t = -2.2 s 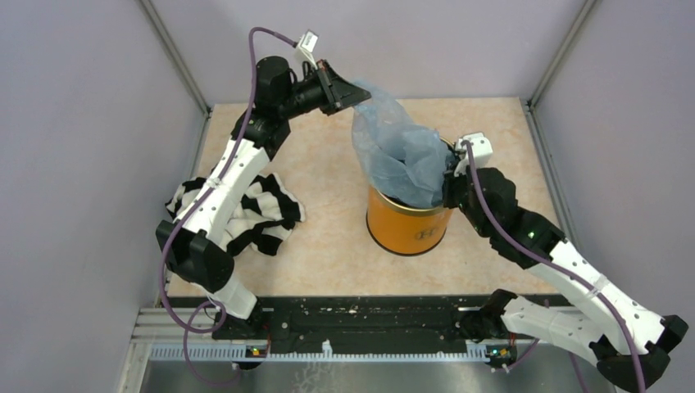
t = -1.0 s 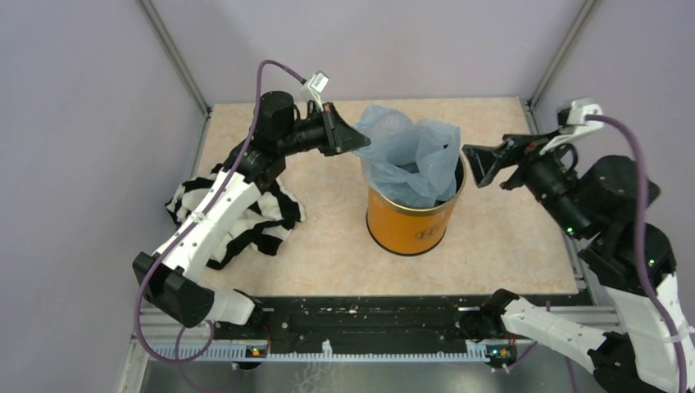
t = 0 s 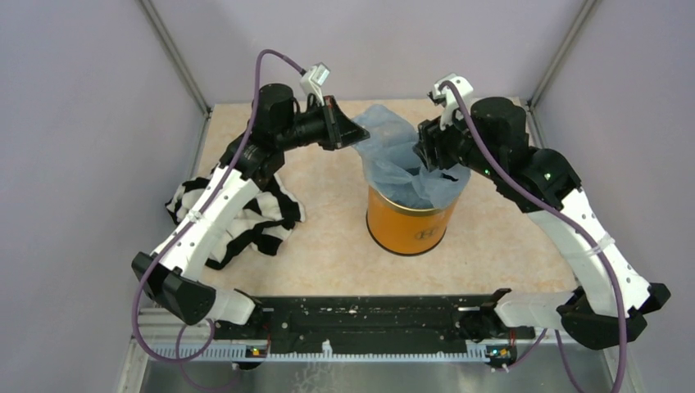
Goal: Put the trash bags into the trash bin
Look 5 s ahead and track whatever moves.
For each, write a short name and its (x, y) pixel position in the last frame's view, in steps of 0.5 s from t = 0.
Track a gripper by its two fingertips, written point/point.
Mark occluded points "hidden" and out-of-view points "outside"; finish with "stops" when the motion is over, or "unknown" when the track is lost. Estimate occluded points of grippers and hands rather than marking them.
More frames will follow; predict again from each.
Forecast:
robot's left gripper: (369, 133)/(369, 133) (364, 131)/(364, 131) (355, 132)/(355, 132) (359, 132)/(359, 132) (361, 131)/(361, 131) (364, 132)/(364, 132) (362, 131)/(362, 131) (367, 124)/(367, 124) (366, 124)/(372, 124) (363, 109)/(368, 109) (360, 105)/(360, 105)
robot's right gripper: (415, 146)/(431, 136) (465, 150)/(465, 150) (466, 148)/(488, 145) (426, 130)/(454, 112) (398, 160)/(416, 143) (442, 133)/(442, 133) (443, 126)/(465, 121) (406, 161)/(425, 150) (396, 177)/(396, 177) (394, 196)/(394, 196) (386, 215)/(386, 215)

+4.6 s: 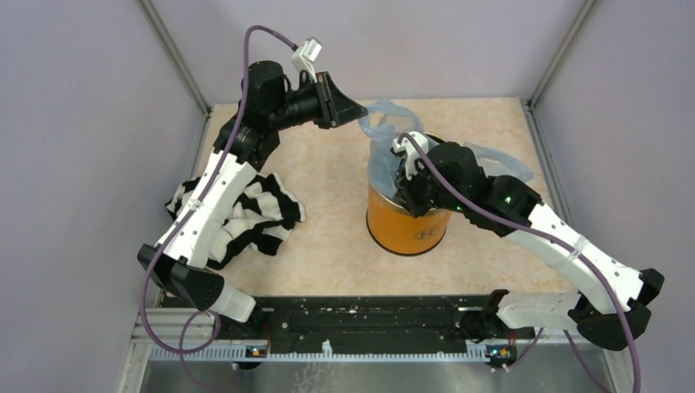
translucent blue trash bag: (421, 164) (423, 165) (424, 168) (424, 168) (424, 166) (424, 163) (422, 164) (413, 167) (412, 167) (413, 171) (413, 176)
robot's left gripper: (364, 109)/(366, 109) (356, 104)/(356, 104) (349, 127)/(349, 127) (345, 129)/(345, 129) (333, 143)/(333, 143) (332, 155)/(332, 155) (341, 167)/(341, 167) (341, 167)/(341, 167) (341, 166)/(341, 166) (340, 170)/(340, 170) (340, 187)/(340, 187)
robot's right gripper: (393, 198)/(393, 198) (388, 219)/(388, 219) (388, 224)/(402, 212) (391, 184)/(411, 173) (391, 201)/(391, 201) (392, 220)/(392, 220) (392, 206)/(406, 197) (449, 173)/(478, 170) (455, 173)/(498, 174) (478, 174)/(478, 174) (471, 210)/(471, 210)

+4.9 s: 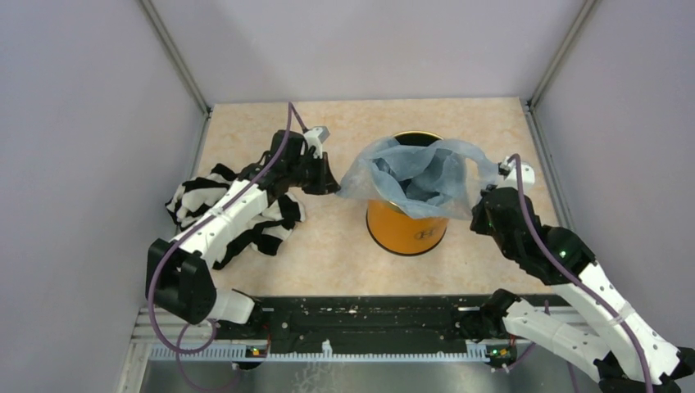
translucent blue trash bag: (415, 177) (400, 173) (386, 169) (383, 170) (385, 169) (389, 170) (392, 170) (393, 170) stops
orange trash bin: (413, 194) (401, 189) (391, 184) stops
robot's left gripper: (340, 187)/(340, 187) (346, 186)/(346, 186) (328, 173)/(328, 173) (316, 169)/(316, 169) (322, 157)/(322, 157) (323, 153)/(323, 153) (326, 153)/(326, 153) (327, 147)/(327, 147) (331, 144)/(331, 144) (333, 159)/(333, 159) (333, 169)/(333, 169)
robot's right gripper: (474, 208)/(474, 208) (459, 206)/(459, 206) (421, 206)/(422, 206) (434, 208)/(435, 208) (428, 192)/(458, 188) (400, 150)/(422, 140) (386, 145)/(398, 137) (393, 144)/(393, 144) (400, 110)/(400, 110) (410, 109)/(410, 109) (408, 117)/(437, 113)

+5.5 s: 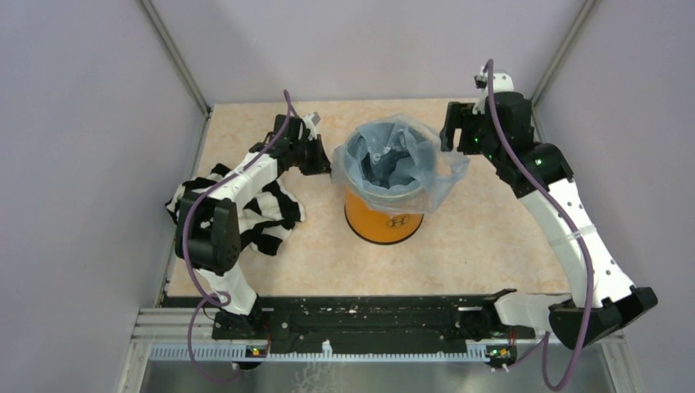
translucent blue trash bag: (396, 165) (394, 164) (391, 166) (390, 170) (388, 174) (388, 176) stops
robot's left gripper: (334, 170)/(334, 170) (335, 169)/(335, 169) (335, 172)/(335, 172) (331, 183)/(331, 183) (325, 187)/(325, 187) (316, 195)/(316, 195) stops
robot's right gripper: (443, 133)/(473, 132) (451, 158)/(462, 160) (452, 174)/(452, 174) (448, 185)/(448, 185) (453, 188)/(453, 188) (456, 190)/(456, 190) (463, 197)/(463, 197) (461, 190)/(475, 198) (449, 199)/(461, 209) (439, 199)/(452, 213) (432, 202)/(437, 212)

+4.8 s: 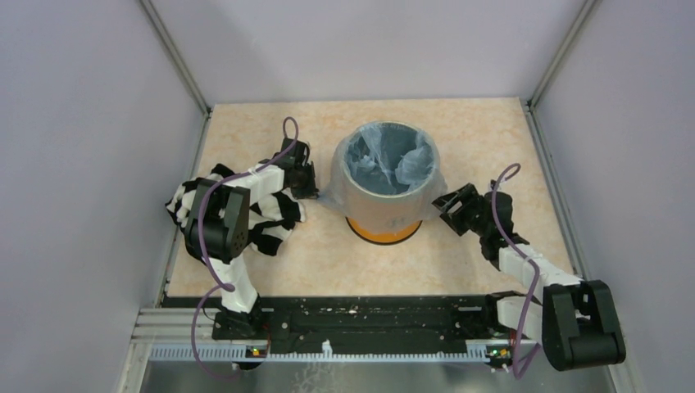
robot's left gripper: (317, 196)/(317, 196) (317, 196)/(317, 196) (318, 197)/(318, 197) (320, 199)/(320, 199) (333, 208)/(333, 208) (335, 212)/(335, 212) (327, 205)/(327, 205) (319, 197)/(319, 197) (320, 195)/(320, 195) (322, 192)/(322, 192) (323, 190)/(323, 190)
robot's right gripper: (432, 199)/(440, 213) (437, 205)/(437, 205) (447, 219)/(447, 219) (448, 200)/(465, 212) (443, 145)/(471, 152) (376, 152)/(404, 145) (376, 177)/(402, 167) (379, 190)/(404, 180) (382, 193)/(407, 183) (382, 197)/(406, 187) (381, 199)/(404, 190)

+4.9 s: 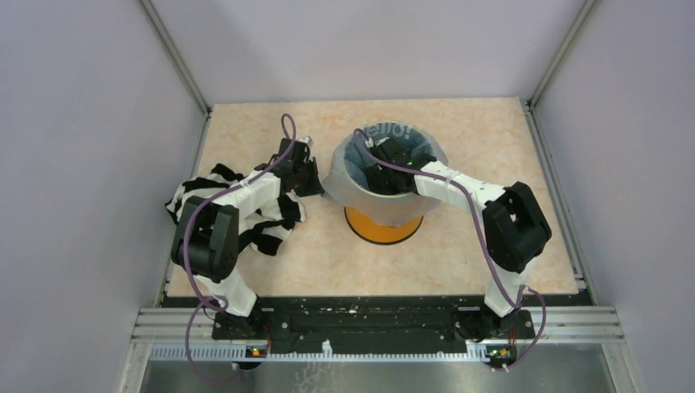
translucent blue trash bag: (386, 174) (386, 172) (387, 171) (387, 168) (387, 166) (387, 165) stops
robot's left gripper: (323, 191)/(323, 191) (324, 188)/(324, 188) (323, 185)/(323, 185) (325, 182)/(325, 182) (326, 179)/(326, 179) stops
robot's right gripper: (381, 199)/(405, 189) (382, 203)/(406, 193) (384, 203)/(407, 194) (385, 210)/(408, 200) (385, 213)/(407, 203) (385, 214)/(406, 204) (382, 214)/(404, 205) (380, 215)/(402, 206) (382, 214)/(404, 205) (382, 210)/(404, 202) (382, 204)/(403, 197)

